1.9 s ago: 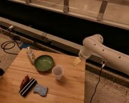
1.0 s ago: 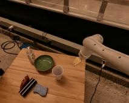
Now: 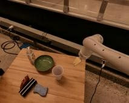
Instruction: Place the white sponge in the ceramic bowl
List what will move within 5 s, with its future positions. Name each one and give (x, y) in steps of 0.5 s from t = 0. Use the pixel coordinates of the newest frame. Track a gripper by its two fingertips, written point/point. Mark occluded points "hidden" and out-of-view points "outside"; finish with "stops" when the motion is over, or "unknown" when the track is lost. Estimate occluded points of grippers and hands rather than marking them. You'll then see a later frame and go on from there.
robot's right gripper: (73, 65)/(83, 58) (70, 66)/(79, 57) (55, 72)/(62, 60) (48, 75)/(55, 62) (46, 77)/(52, 63) (41, 83)/(45, 67) (40, 88)/(44, 72) (39, 89)/(42, 74) (36, 95)/(40, 80) (37, 96)/(40, 84) (38, 92)/(39, 89)

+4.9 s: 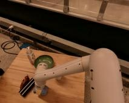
blue-gray sponge: (41, 90) (41, 91) (38, 84) (37, 74) (34, 71) (32, 67) (33, 64) (37, 62) (39, 60) (39, 58) (39, 57)
robot's right gripper: (38, 93)/(39, 88) (39, 91)/(39, 90) (36, 85)/(36, 84) (35, 75)/(35, 74) (31, 68)/(31, 67) (28, 66)/(28, 65) (29, 66)/(29, 65) (35, 62)/(35, 61) (37, 60)/(37, 59) (37, 58)/(38, 57) (37, 62)/(38, 53)

